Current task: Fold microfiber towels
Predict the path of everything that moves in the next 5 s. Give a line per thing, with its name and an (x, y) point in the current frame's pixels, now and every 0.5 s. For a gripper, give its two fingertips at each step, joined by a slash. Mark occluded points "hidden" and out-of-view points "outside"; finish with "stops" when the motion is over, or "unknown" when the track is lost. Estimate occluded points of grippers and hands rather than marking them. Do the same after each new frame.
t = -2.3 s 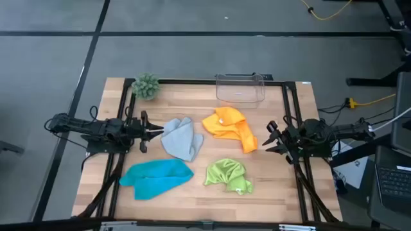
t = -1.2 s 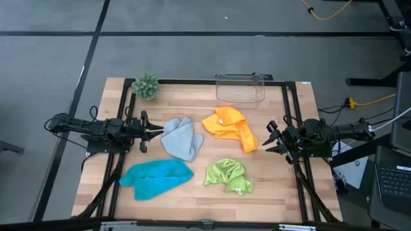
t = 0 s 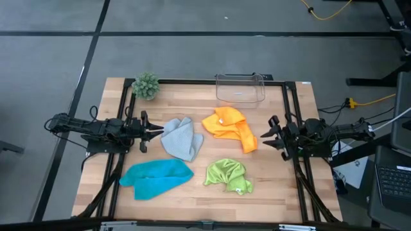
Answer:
robot's left gripper: (164, 129)/(164, 132) (164, 129)/(164, 132) (164, 129)/(164, 132) (164, 129)/(164, 132) (164, 129)/(164, 132) (164, 129)/(164, 132) (164, 129)/(164, 132) (164, 129)/(164, 132) (164, 129)/(164, 132) (164, 129)/(164, 132) (160, 117)/(160, 119)
robot's right gripper: (263, 142)/(261, 137) (261, 142)/(258, 134) (260, 143)/(258, 132) (258, 137)/(257, 127) (268, 129)/(268, 118) (267, 125)/(268, 115) (262, 123)/(263, 114) (258, 127)/(259, 118) (257, 128)/(258, 119) (257, 128)/(258, 119) (260, 126)/(261, 117)

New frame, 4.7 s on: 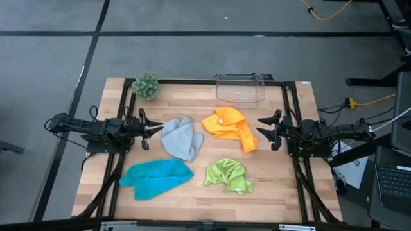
orange microfiber towel: (231, 127) (231, 127) (231, 127) (231, 127) (231, 127) (228, 128) (225, 130) (222, 132) (219, 136) (216, 139) (217, 148)
robot's left gripper: (164, 125)/(164, 127) (160, 119)/(160, 122) (182, 126)/(182, 128) (191, 126)/(192, 129) (191, 126)/(192, 129) (191, 125)/(192, 129) (191, 125)/(192, 129) (191, 125)/(192, 129) (191, 125)/(192, 129) (200, 131)/(200, 134) (210, 129)/(210, 133)
robot's right gripper: (257, 128)/(258, 120) (260, 124)/(261, 115) (244, 134)/(246, 125) (245, 149)/(248, 141) (241, 147)/(245, 140) (243, 148)/(247, 140) (243, 146)/(244, 146) (228, 148)/(228, 147) (221, 146)/(221, 146) (217, 149)/(217, 148) (216, 158)/(216, 158)

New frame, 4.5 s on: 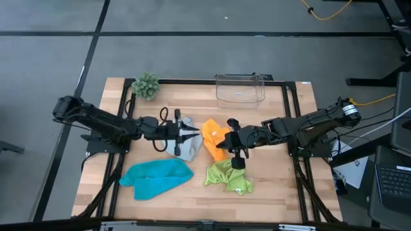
orange microfiber towel: (216, 139) (217, 148) (218, 158) (219, 159) (218, 148) (217, 138) (215, 134) (213, 132) (210, 130) (214, 139) (218, 127)
robot's left gripper: (200, 131)/(200, 134) (210, 129)/(210, 133) (210, 130)/(210, 134) (217, 139)/(217, 143) (218, 124)/(218, 128) (212, 123)/(213, 127) (217, 111)/(218, 115) (208, 103)/(210, 106) (202, 105)/(204, 107) (199, 107)/(201, 109) (201, 109)/(203, 112)
robot's right gripper: (217, 149)/(217, 148) (216, 158)/(216, 158) (234, 157)/(233, 157) (220, 133)/(220, 133) (222, 120)/(222, 120) (225, 104)/(225, 104) (217, 112)/(217, 112) (219, 105)/(219, 104) (219, 110)/(219, 110) (227, 121)/(227, 121) (234, 80)/(235, 80)

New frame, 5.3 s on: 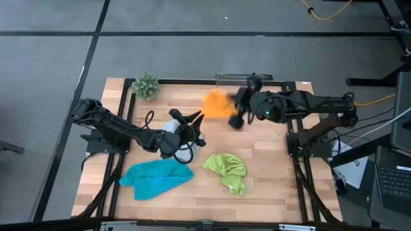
orange microfiber towel: (218, 105) (220, 138) (216, 130) (213, 125) (213, 129) (216, 141) (213, 131) (210, 123) (211, 115) (213, 106) (213, 96)
robot's left gripper: (202, 112)/(204, 114) (212, 123)/(213, 126) (213, 107)/(215, 110) (213, 105)/(215, 108) (198, 96)/(201, 98) (207, 105)/(209, 108) (203, 132)/(204, 135) (211, 140)/(213, 143) (209, 134)/(211, 137) (215, 132)/(216, 135) (214, 127)/(219, 134)
robot's right gripper: (226, 99)/(226, 99) (223, 107)/(223, 106) (217, 109)/(217, 108) (215, 109)/(215, 108) (217, 115)/(217, 115) (218, 121)/(218, 121) (222, 118)/(222, 118) (215, 97)/(215, 96) (216, 85)/(216, 84) (216, 80)/(216, 79) (219, 66)/(219, 65)

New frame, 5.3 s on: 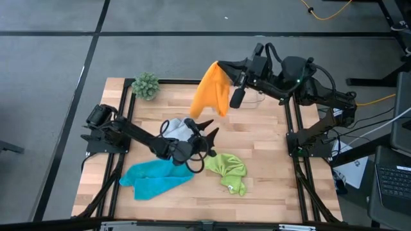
orange microfiber towel: (211, 92) (212, 96) (211, 95) (212, 95) (211, 96) (216, 103) (222, 113) (230, 117) (218, 100) (235, 111) (240, 117)
robot's left gripper: (214, 120)/(218, 127) (212, 116)/(216, 123) (215, 117)/(218, 122) (211, 113)/(215, 118) (216, 116)/(217, 119) (217, 118)/(217, 118) (204, 122)/(204, 122) (203, 111)/(203, 111) (183, 83)/(183, 83) (163, 65)/(163, 65) (186, 103)/(186, 103)
robot's right gripper: (218, 63)/(218, 63) (217, 65)/(218, 65) (218, 63)/(218, 62) (218, 64)/(218, 64) (218, 65)/(218, 64) (217, 68)/(217, 67) (223, 89)/(223, 88) (256, 89)/(256, 89) (258, 86)/(259, 85) (249, 90)/(249, 89) (248, 90)/(248, 90)

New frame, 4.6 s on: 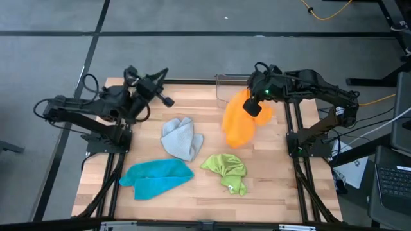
orange microfiber towel: (244, 117) (240, 117) (237, 114) (221, 111) (223, 119) (229, 127) stops
lime green microfiber towel: (227, 171) (227, 171) (227, 171) (227, 171) (227, 171) (227, 171) (227, 171) (227, 172) (225, 174) (202, 167) (177, 152)
robot's left gripper: (168, 69)/(168, 69) (188, 108)/(188, 108) (197, 118)/(197, 118) (197, 116)/(197, 116) (197, 120)/(197, 120) (197, 121)/(197, 121) (189, 126)/(189, 126) (181, 126)/(181, 126) stops
robot's right gripper: (248, 90)/(248, 89) (248, 90)/(248, 90) (243, 88)/(243, 87) (226, 85)/(226, 85) (247, 116)/(248, 116) (239, 116)/(242, 109) (234, 145)/(236, 137) (229, 163)/(230, 156) (223, 169)/(222, 163) (193, 154)/(193, 153) (181, 140)/(180, 135)

